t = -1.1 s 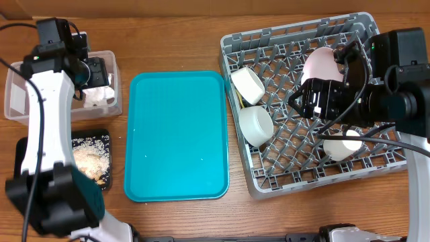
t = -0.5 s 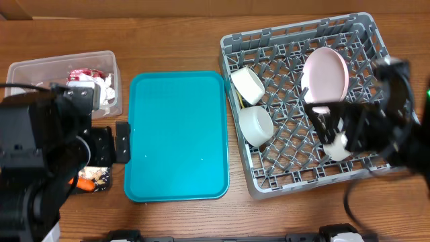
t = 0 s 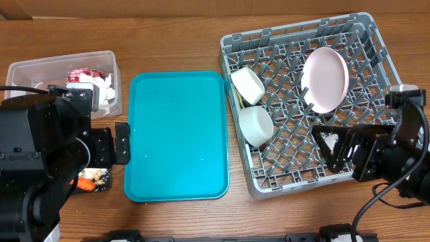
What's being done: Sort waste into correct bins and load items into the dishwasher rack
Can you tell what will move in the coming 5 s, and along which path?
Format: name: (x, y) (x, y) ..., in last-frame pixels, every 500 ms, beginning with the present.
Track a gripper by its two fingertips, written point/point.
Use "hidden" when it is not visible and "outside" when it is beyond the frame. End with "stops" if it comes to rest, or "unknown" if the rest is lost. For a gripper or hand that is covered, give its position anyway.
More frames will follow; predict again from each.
robot's left gripper: (81, 128)/(129, 128) (84, 124)/(131, 124) (88, 119)/(134, 119) (94, 115)/(137, 114) (100, 112)/(141, 111) (104, 111)/(143, 110) (84, 102)/(131, 104) (89, 121)/(137, 127) (114, 140)/(154, 147) (123, 141)/(160, 148) (123, 140)/(160, 147)
robot's right gripper: (313, 130)/(352, 129) (318, 120)/(365, 103) (304, 124)/(347, 104) (299, 140)/(334, 135) (297, 139)/(330, 135) stops

